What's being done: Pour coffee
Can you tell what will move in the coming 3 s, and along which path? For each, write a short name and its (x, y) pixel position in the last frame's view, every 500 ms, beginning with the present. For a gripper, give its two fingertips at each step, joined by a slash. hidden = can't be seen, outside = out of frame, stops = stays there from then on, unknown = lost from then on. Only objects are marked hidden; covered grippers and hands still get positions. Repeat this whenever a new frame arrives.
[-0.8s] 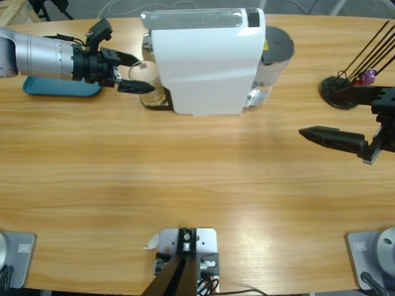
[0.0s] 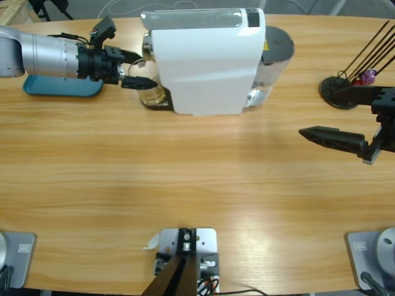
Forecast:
clear glass cup: (147, 82) (142, 83) (55, 46) (57, 54) (60, 63) stops
robot's left gripper: (141, 71)/(141, 71) (137, 74)/(137, 74) (39, 33)/(39, 33) (46, 44)/(46, 44) (36, 53)/(65, 55) (7, 36)/(40, 37) (29, 65)/(57, 84)
robot's right gripper: (317, 134)/(349, 97) (317, 134)/(349, 97) (317, 134)/(349, 97) (317, 134)/(349, 97) (317, 134)/(349, 97) (317, 134)/(349, 97) (328, 127)/(363, 90)

